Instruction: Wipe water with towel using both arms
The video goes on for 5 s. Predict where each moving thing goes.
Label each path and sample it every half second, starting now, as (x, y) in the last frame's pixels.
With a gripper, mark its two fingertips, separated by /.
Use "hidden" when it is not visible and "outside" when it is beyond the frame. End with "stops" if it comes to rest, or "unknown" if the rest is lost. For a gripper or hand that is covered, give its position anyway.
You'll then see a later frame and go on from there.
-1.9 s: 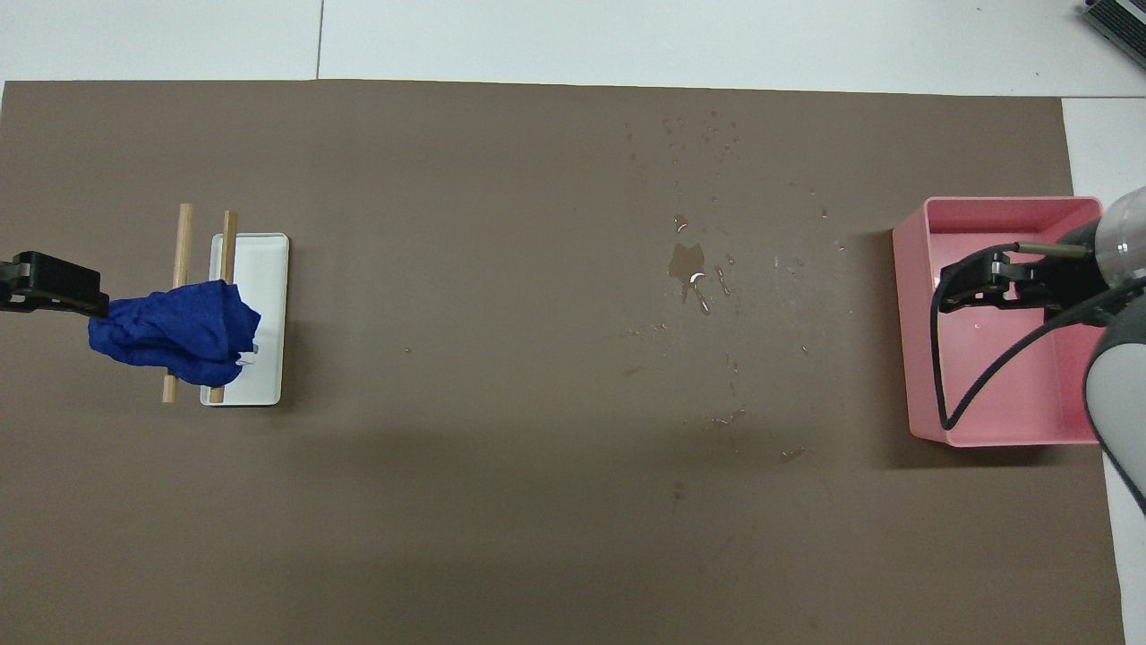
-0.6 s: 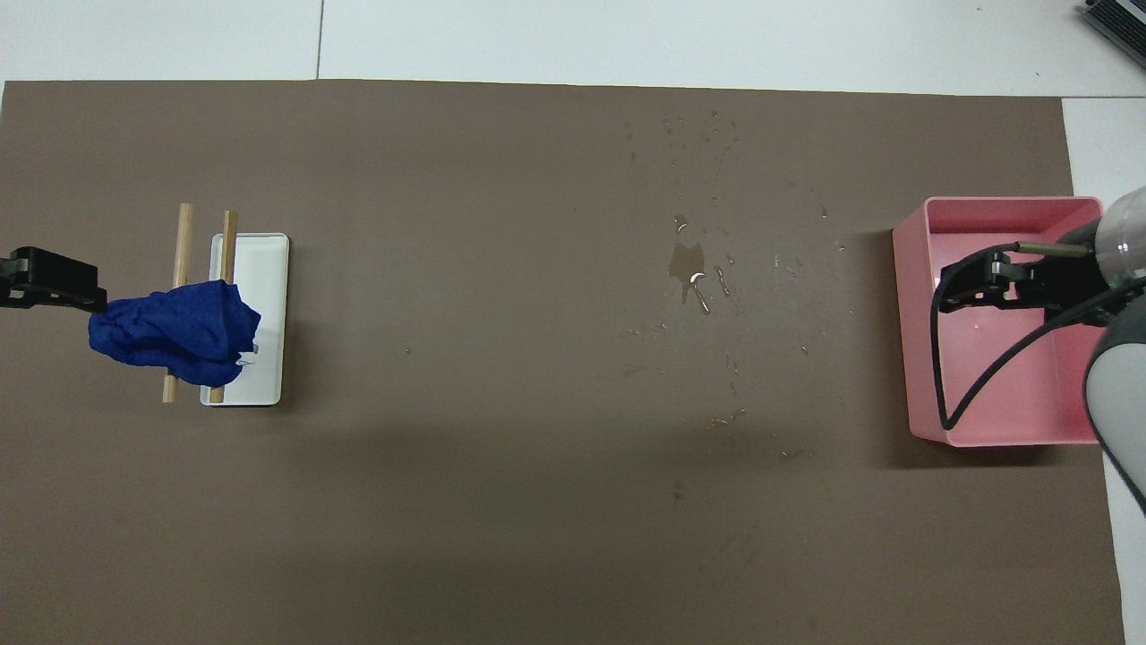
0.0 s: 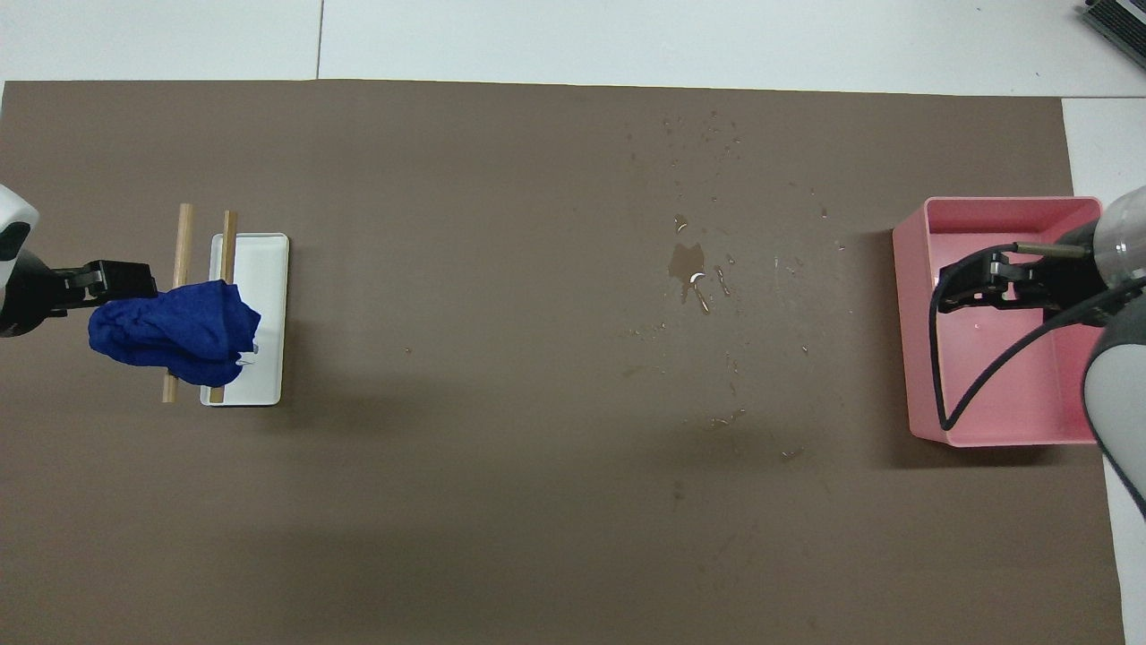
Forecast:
blue towel: (179, 330) (179, 330) (181, 330) (186, 328) (194, 324) (255, 324) (382, 334) (517, 338) (632, 341) (672, 349) (657, 340)
robot's left gripper: (144, 284)/(57, 303) (142, 311)/(57, 323) (166, 329)/(85, 339) (166, 334)/(115, 341) (151, 312)/(136, 316) (183, 301)/(169, 309) (350, 316)/(341, 329) (467, 316)/(462, 334) (624, 328)/(622, 348) (665, 325)/(663, 346) (649, 308)/(648, 329)
robot's right gripper: (1044, 317)/(945, 303) (1043, 318)/(945, 303) (1041, 321)/(943, 306) (1039, 322)/(942, 307) (1040, 321)/(942, 307) (1032, 314)/(937, 291) (893, 324)/(826, 261) (750, 325)/(719, 239) (665, 361)/(639, 271) (648, 371)/(622, 290) (634, 358)/(618, 308)

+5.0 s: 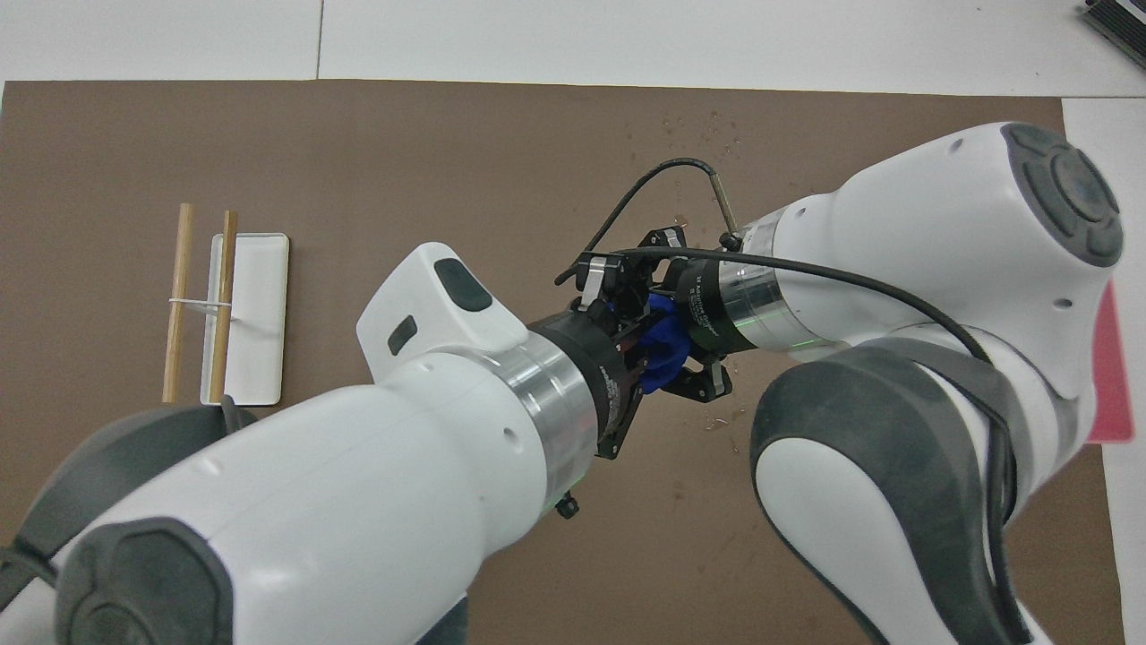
blue towel: (657, 340) (621, 319) (621, 325) (646, 306) (707, 250) (727, 181) (708, 128) (689, 151) (690, 169) (699, 207) (713, 264)
robot's left gripper: (650, 309)/(649, 330) (605, 271)/(606, 292) (604, 255)/(606, 309) (589, 233)/(594, 344) (402, 238)/(384, 337) (232, 258)/(183, 345) (72, 288)/outside (85, 285)/outside (102, 282)/outside (158, 294)/(56, 304) (160, 302)/(58, 311)
robot's right gripper: (634, 359)/(618, 307) (621, 332)/(619, 323) (626, 329)/(623, 320) (652, 311)/(649, 303) (741, 242)/(738, 234) (739, 151)/(736, 145) (725, 95)/(722, 90) (700, 135)/(697, 130) (704, 186)/(700, 182) (713, 234)/(709, 231) (737, 308)/(733, 305)

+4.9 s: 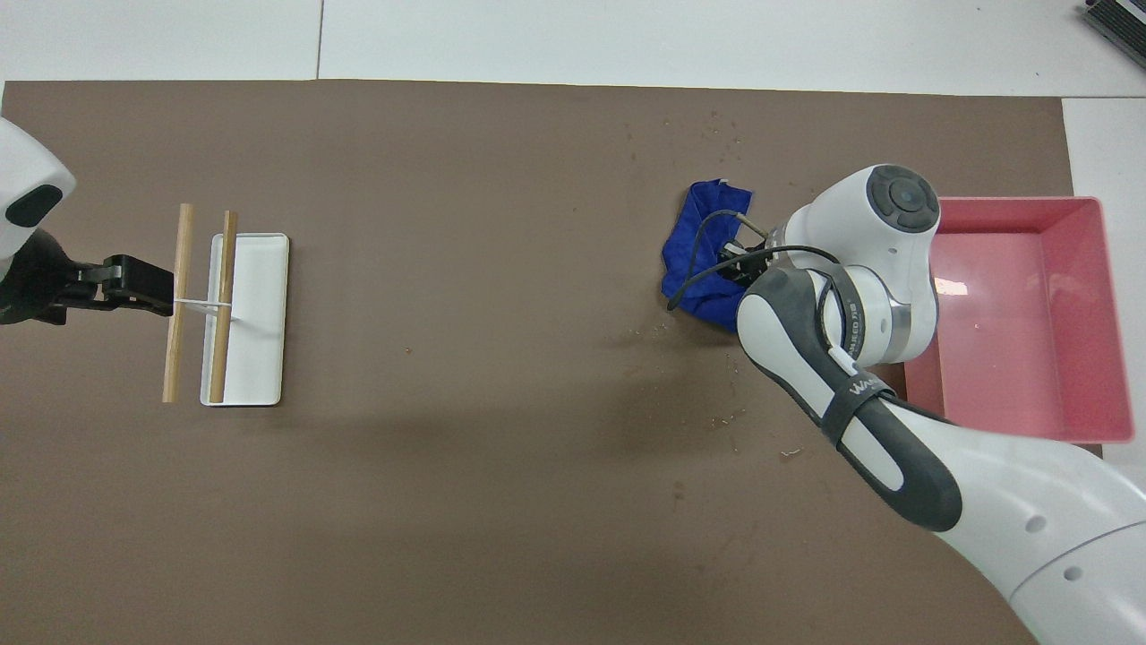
blue towel: (711, 254) (724, 320) (735, 380) (709, 408) (675, 395) (674, 316) (673, 239) (673, 223) (706, 257) (726, 333) (756, 405)
robot's right gripper: (734, 295)/(729, 291) (750, 379)/(745, 375) (762, 435)/(757, 431) (723, 449)/(718, 446) (674, 393)/(669, 389) (692, 290)/(687, 286) (699, 207)/(695, 203) (681, 214)/(677, 211) (736, 276)/(732, 273) (753, 373)/(748, 369) (778, 443)/(772, 439)

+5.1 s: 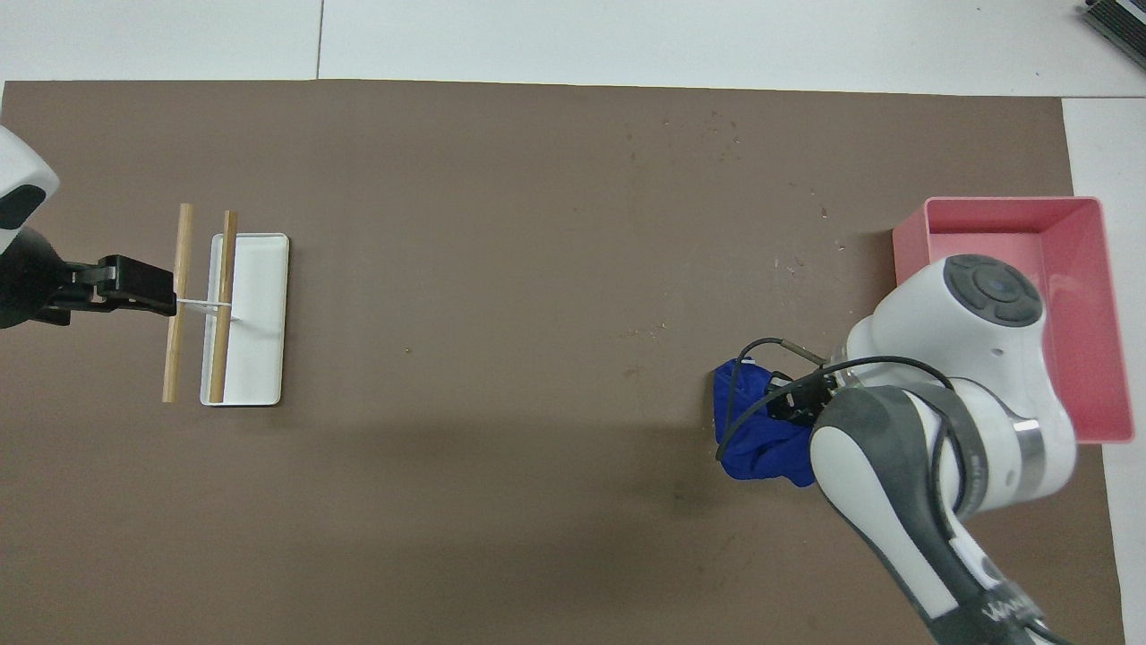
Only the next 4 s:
blue towel: (765, 423) (912, 375) (1056, 361) (1015, 352) (988, 360) stops
robot's right gripper: (789, 438)/(782, 434) (938, 376)/(931, 371) (1093, 337)/(1086, 334) (1043, 329)/(1037, 326) (1034, 364)/(1008, 356) (1116, 337)/(1039, 321) (1090, 310)/(1001, 290) (1051, 307)/(953, 285) (1071, 307)/(971, 286)

